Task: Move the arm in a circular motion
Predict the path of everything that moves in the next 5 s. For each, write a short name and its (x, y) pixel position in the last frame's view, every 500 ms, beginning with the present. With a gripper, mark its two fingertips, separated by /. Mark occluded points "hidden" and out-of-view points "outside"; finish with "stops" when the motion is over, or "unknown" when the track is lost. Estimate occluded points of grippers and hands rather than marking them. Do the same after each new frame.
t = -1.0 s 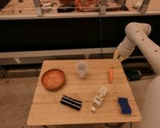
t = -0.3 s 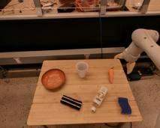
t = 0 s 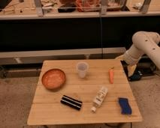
robot's right gripper: (127, 77)/(115, 63) (129, 83)/(116, 69) (128, 87)/(114, 73) (124, 92)/(109, 77) (118, 94)/(103, 79) (110, 95)/(94, 82) (101, 94)/(84, 83) (93, 92)/(76, 82) (88, 88)/(71, 80) (85, 83)/(69, 76) (85, 79)/(69, 72)

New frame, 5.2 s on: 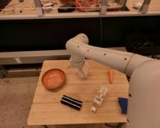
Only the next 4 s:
robot's right gripper: (84, 77)/(69, 71) (87, 75)/(72, 69) (92, 74)/(77, 67) (98, 74)/(83, 66) (104, 75)/(90, 66) (109, 80)/(94, 70) (110, 85)/(94, 75) (107, 87)/(89, 78) (103, 87)/(85, 80)

